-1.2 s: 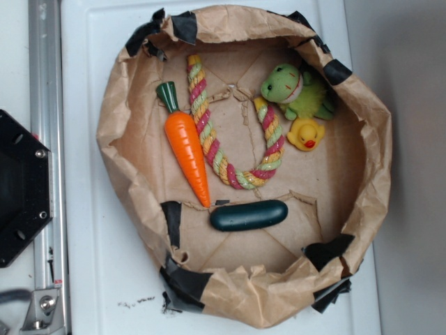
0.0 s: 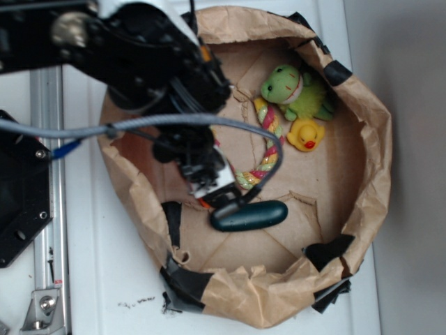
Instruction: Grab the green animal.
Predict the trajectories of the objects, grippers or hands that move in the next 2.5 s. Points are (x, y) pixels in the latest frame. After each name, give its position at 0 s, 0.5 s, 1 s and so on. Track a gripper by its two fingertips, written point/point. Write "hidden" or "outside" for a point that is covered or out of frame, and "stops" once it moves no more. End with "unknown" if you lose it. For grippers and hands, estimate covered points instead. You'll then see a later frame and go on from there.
green plush frog: (297, 93) (297, 93) (297, 93) (298, 93) (309, 126) (319, 159)
robot's right gripper: (198, 119)/(222, 181) (245, 101)/(277, 155) (250, 69)/(291, 111) (275, 79)/(313, 121) (282, 108)/(301, 143) (277, 140)/(288, 191)

